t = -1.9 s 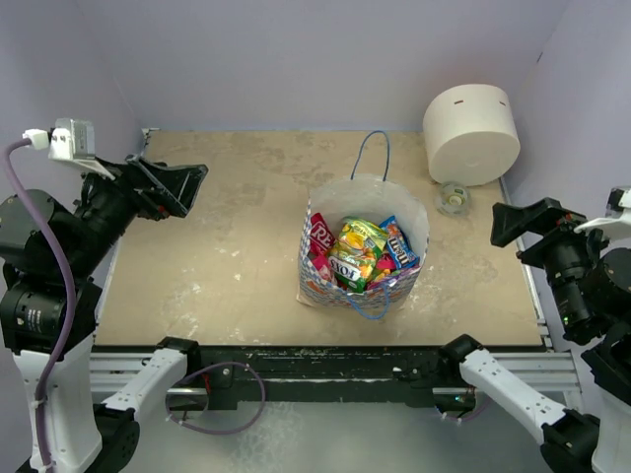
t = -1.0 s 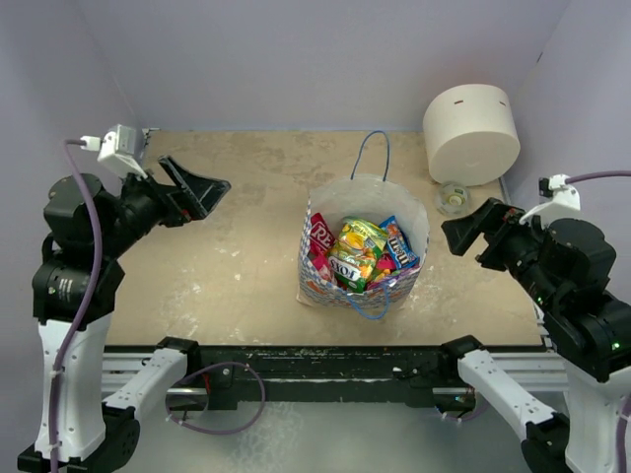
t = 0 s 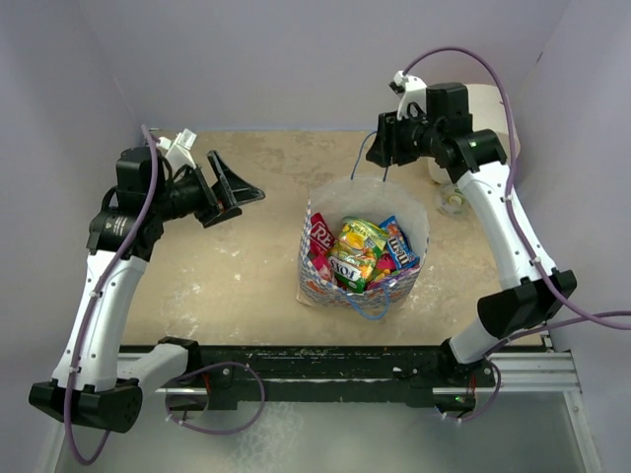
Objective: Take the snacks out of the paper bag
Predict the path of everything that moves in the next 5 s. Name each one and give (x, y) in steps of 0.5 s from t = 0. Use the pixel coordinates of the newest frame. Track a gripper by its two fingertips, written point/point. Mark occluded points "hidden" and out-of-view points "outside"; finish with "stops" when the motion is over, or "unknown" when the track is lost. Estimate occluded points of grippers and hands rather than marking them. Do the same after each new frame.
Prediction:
blue checkered paper bag: (363, 242) (364, 241) (375, 235) (373, 235) (372, 234) (369, 234) (367, 233) (366, 233) (361, 231) (367, 225) (358, 223)
large red chips packet: (325, 246) (328, 246) (341, 219) (340, 220) (341, 219) (342, 216) (344, 212) (344, 211) (341, 210) (355, 202) (345, 204)
green and yellow candy packet: (357, 253) (358, 254) (372, 239) (366, 243) (362, 245) (360, 243) (358, 241) (357, 240) (353, 242) (360, 236) (357, 236)
orange candy packet: hidden hidden hidden (376, 245) (375, 245) (374, 244) (373, 244) (373, 243) (369, 245) (377, 234) (369, 231)
robot's left gripper: (243, 208)/(263, 194) (245, 207)/(266, 191) (249, 206)/(269, 190) (283, 254)/(310, 243) (311, 274)/(324, 271) (311, 241)/(311, 241) (291, 218)/(291, 218) (284, 207)/(284, 207) (286, 209)/(286, 209) (307, 195)/(307, 195) (297, 240)/(297, 240)
robot's right gripper: (368, 156)/(381, 152) (392, 136)/(392, 136) (446, 152)/(446, 152) (419, 164)/(419, 164) (415, 169)/(417, 169) (409, 173)/(427, 174) (385, 175)/(395, 174) (380, 173)/(388, 175) (390, 163)/(390, 163) (415, 151)/(415, 151) (392, 128)/(392, 128)

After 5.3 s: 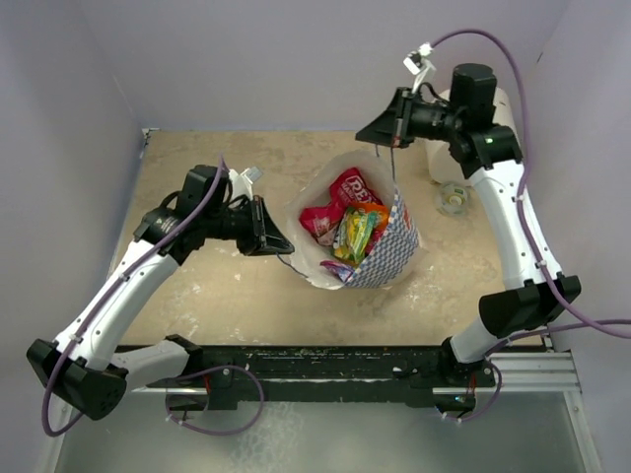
blue checkered paper bag: (353, 222) (345, 234) (344, 237) (344, 236) (345, 234) (346, 234) (345, 234) (346, 234) (348, 239) (350, 236) (351, 235)
large red chips packet: (339, 205) (326, 216) (326, 218) (328, 219) (329, 219) (328, 219) (327, 219) (325, 223) (320, 223) (301, 208) (271, 165)
green and yellow candy packet: (355, 236) (343, 243) (342, 244) (342, 244) (343, 244) (343, 244) (343, 244) (344, 248) (347, 252) (336, 238) (331, 235)
orange candy packet: (365, 230) (354, 235) (354, 236) (355, 236) (357, 236) (357, 236) (357, 236) (357, 240) (355, 243) (350, 239) (349, 238)
robot's left gripper: (293, 249)/(294, 248) (262, 235)/(282, 233) (326, 239)/(345, 244) (325, 216)/(332, 222) (328, 221)/(336, 227) (311, 215)/(325, 225) (314, 221)/(328, 234) (317, 233)/(317, 233) (323, 230)/(323, 230) (317, 216)/(317, 216) (261, 154)/(261, 154)
robot's right gripper: (355, 136)/(355, 136) (334, 147)/(334, 147) (343, 148)/(343, 148) (346, 153)/(346, 153) (347, 155)/(347, 155) (347, 157)/(347, 157) (348, 157)/(348, 157) (350, 157)/(350, 157) (362, 150)/(362, 150) (379, 145)/(379, 145) (382, 147)/(382, 147)

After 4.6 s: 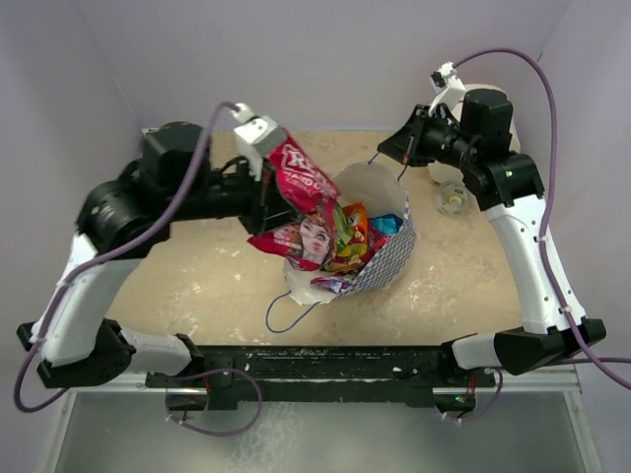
large red chips packet: (297, 205) (265, 155) (245, 147) (228, 174) (222, 205) (219, 211) (214, 216) stops
robot's left gripper: (304, 215)/(304, 215) (259, 130)/(259, 130) (244, 120)/(244, 120) (228, 184)/(228, 184) (210, 229)/(220, 217) (210, 242)/(225, 226) (214, 239)/(232, 222) (289, 210)/(306, 210) (343, 244)/(365, 247) (349, 240)/(365, 239) (332, 234)/(351, 229)
robot's right gripper: (380, 145)/(380, 145) (383, 147)/(383, 147) (382, 146)/(382, 146) (379, 145)/(379, 145) (374, 147)/(374, 147) (375, 153)/(375, 153) (374, 167)/(374, 167) (375, 173)/(375, 173) stops

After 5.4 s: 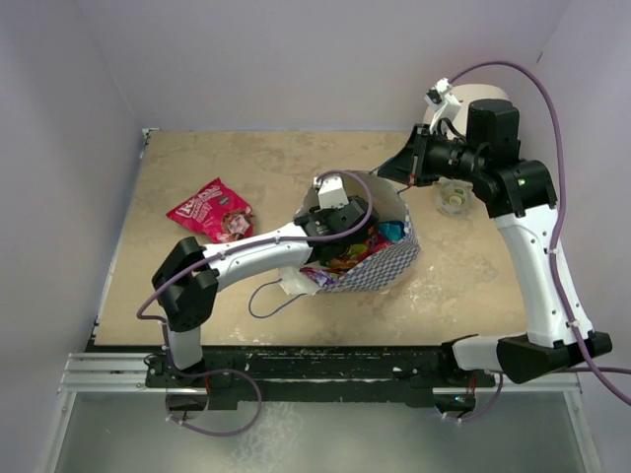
green and yellow candy packet: (334, 236) (343, 224) (353, 209) (313, 180) (249, 132) (204, 157) (214, 184) (223, 202) (222, 214) (224, 228) (226, 229)
orange candy packet: (352, 241) (351, 238) (350, 235) (351, 232) stops
robot's left gripper: (334, 231)/(357, 225) (343, 232)/(343, 232) (349, 213)/(349, 213) (313, 176)/(313, 176) (248, 135)/(248, 135) (202, 168)/(202, 168) (207, 180)/(207, 180) (242, 211)/(242, 211) (232, 214)/(232, 214) (244, 232)/(244, 232) (232, 225)/(259, 218)
robot's right gripper: (379, 171)/(379, 171) (380, 171)/(380, 171) (390, 173)/(390, 173) (393, 168)/(393, 168) (392, 161)/(392, 161) (393, 162)/(393, 162) (396, 167)/(396, 167) (400, 167)/(400, 167) (396, 166)/(396, 166) (397, 165)/(397, 165) (367, 185)/(367, 185)

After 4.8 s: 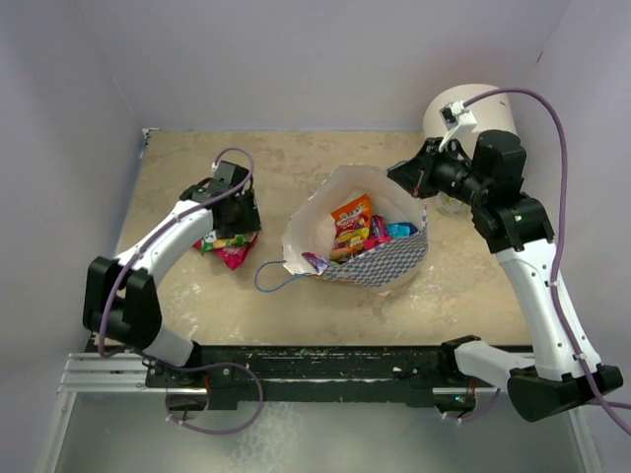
blue checkered paper bag: (358, 231) (351, 233) (359, 236) (361, 226) (360, 235) (365, 239) stops
orange candy packet: (350, 229) (349, 228) (355, 225) (363, 215) (357, 218) (352, 218) (351, 217) (352, 217) (352, 217) (350, 223) (334, 208)
robot's left gripper: (236, 235)/(257, 230) (232, 207)/(261, 200) (241, 215)/(265, 213) (251, 219)/(273, 218) (255, 217)/(274, 221) (305, 249)/(323, 256) (340, 247)/(343, 248) (356, 234)/(357, 235) (345, 223)/(362, 232) (352, 228)/(352, 228) (337, 230)/(337, 230)
robot's right gripper: (388, 172)/(388, 172) (352, 166)/(352, 166) (405, 138)/(405, 138) (363, 122)/(363, 122) (335, 183)/(335, 183) (369, 166)/(369, 166) (370, 158)/(370, 158) (369, 160)/(369, 160) (370, 157)/(370, 157) (372, 155)/(372, 155) (380, 154)/(380, 154)

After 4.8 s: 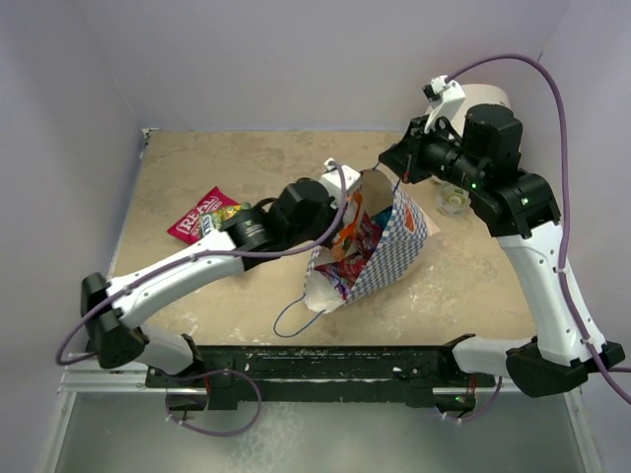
orange candy packet: (345, 224) (311, 176) (230, 146) (208, 181) (215, 205) (219, 210) (219, 215) (219, 219) stops
robot's left gripper: (342, 224)/(342, 224) (321, 212)/(321, 213) (232, 151)/(233, 151) (212, 197)/(212, 197) (228, 214)/(228, 214) (233, 219)/(234, 220) (236, 225)/(246, 230) (231, 201)/(260, 206) (329, 221)/(347, 237) (364, 246)/(374, 272) (361, 235)/(363, 254)
robot's right gripper: (380, 154)/(380, 154) (380, 151)/(380, 151) (386, 147)/(386, 147) stops

